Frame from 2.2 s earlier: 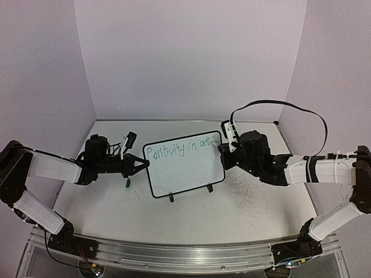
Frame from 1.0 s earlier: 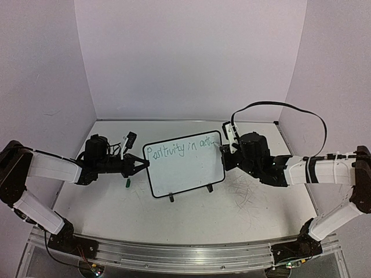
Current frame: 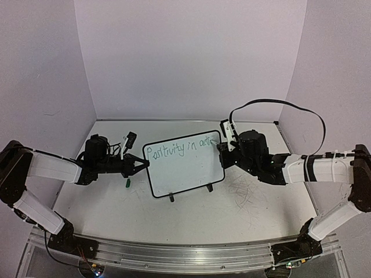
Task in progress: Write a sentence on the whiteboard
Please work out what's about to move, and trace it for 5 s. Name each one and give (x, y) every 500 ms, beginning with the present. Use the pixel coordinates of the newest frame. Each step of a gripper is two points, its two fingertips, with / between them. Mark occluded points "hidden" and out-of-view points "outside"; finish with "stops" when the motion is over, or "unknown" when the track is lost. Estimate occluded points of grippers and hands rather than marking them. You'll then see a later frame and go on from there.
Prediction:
white marker pen: (220, 146) (225, 140) (223, 142) (223, 144) (223, 145) (224, 147) (224, 146) (224, 144) (225, 146) stops
robot's right gripper: (219, 146)/(220, 145) (224, 139)/(225, 138) (223, 142)/(224, 142) (222, 143)/(224, 143) (222, 145)/(224, 145) (223, 148)/(224, 148) (223, 147)/(224, 146) (223, 143)/(225, 143) (224, 145)/(225, 145) (224, 146)/(226, 146) (227, 146)/(228, 146)

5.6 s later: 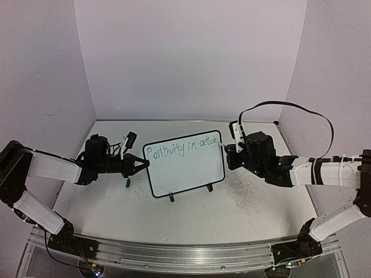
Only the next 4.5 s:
white marker pen: (227, 148) (227, 147) (235, 136) (244, 124) (245, 124) (242, 129) (242, 131) (242, 131) (237, 134) (232, 133)
robot's left gripper: (147, 163)/(148, 163) (147, 163)/(148, 163) (147, 163)/(148, 163) (147, 162)/(148, 163) (141, 158)/(145, 160) (110, 156)/(122, 152) (121, 177)/(131, 175) (125, 182)/(130, 182) (119, 177)/(121, 177) (116, 134)/(118, 135)
robot's right gripper: (226, 148)/(228, 147) (226, 147)/(227, 147) (225, 147)/(226, 146) (243, 121)/(245, 121) (249, 121)/(251, 121) (243, 127)/(245, 127) (242, 130)/(243, 130) (241, 131)/(242, 131) (238, 133)/(239, 133) (216, 135)/(217, 134)

